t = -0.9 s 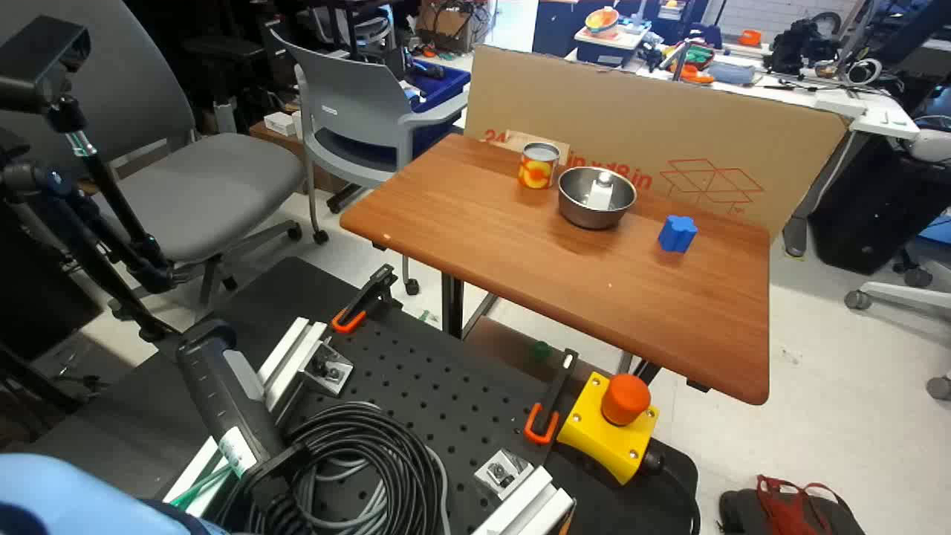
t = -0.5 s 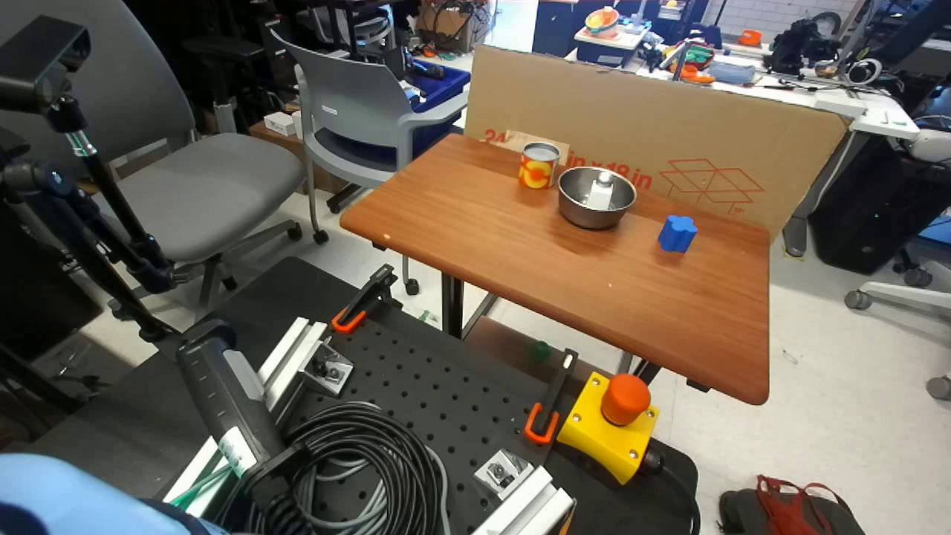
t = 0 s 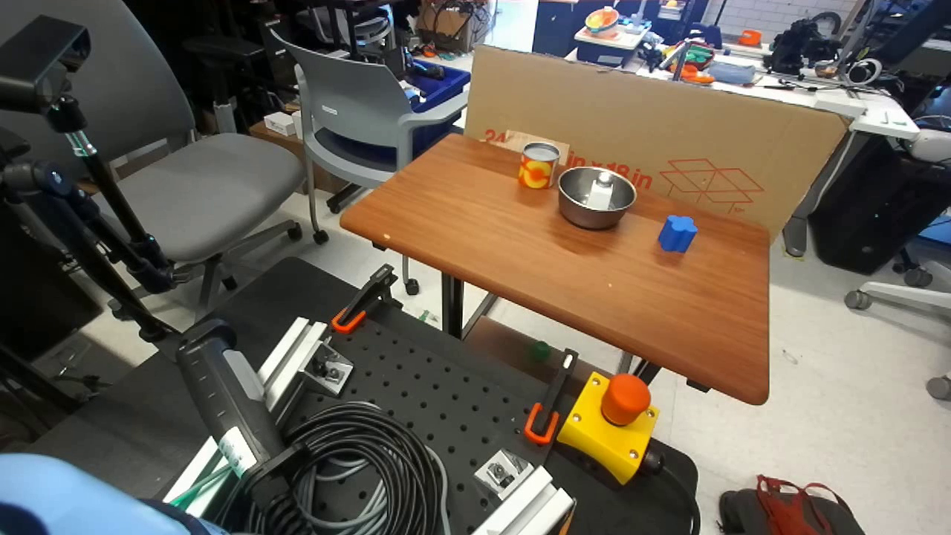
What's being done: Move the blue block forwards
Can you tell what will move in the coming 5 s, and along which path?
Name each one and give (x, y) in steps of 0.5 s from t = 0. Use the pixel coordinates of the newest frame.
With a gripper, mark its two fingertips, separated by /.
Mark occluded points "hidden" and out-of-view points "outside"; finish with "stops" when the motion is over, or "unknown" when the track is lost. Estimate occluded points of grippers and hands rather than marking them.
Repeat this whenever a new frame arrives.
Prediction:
blue block: (678, 233) (678, 233) (678, 233) (678, 233) (678, 233) (678, 233) (678, 233) (667, 225) (634, 200) (601, 176) (545, 219)
gripper: (889, 61)/outside (877, 83)/outside (819, 163)/(719, 101) (791, 200)/(725, 152) (745, 211)/(702, 170) (712, 227)/(680, 191) (698, 244)/(671, 210) (680, 245)/(668, 228) (691, 198)/(676, 182) (621, 184)/(597, 167) (537, 237)/(508, 225)

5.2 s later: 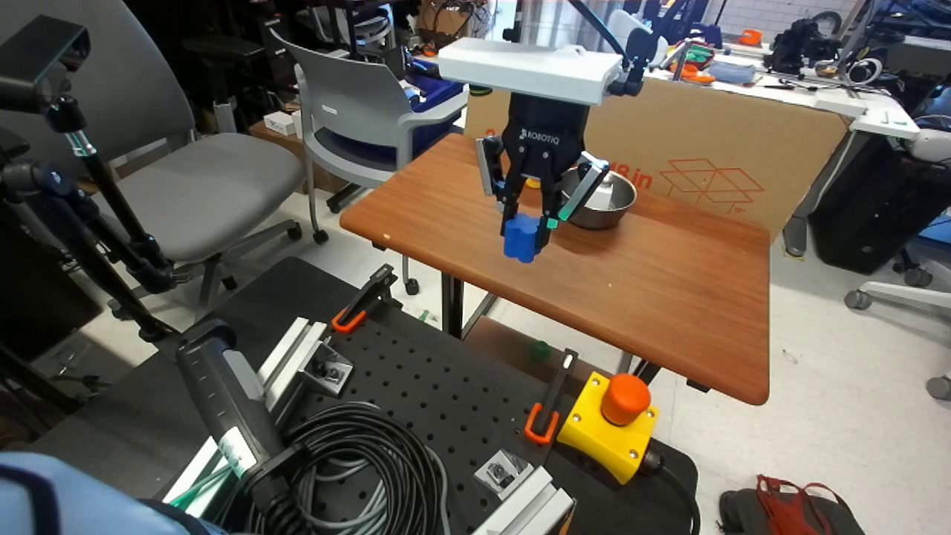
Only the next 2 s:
blue block: (522, 238) (545, 241) (569, 244) (578, 246) (578, 248)
gripper: (540, 245)/(510, 235) (556, 250)/(527, 241) (582, 249)/(557, 241) (595, 254)/(564, 245) (613, 230)/(548, 213)

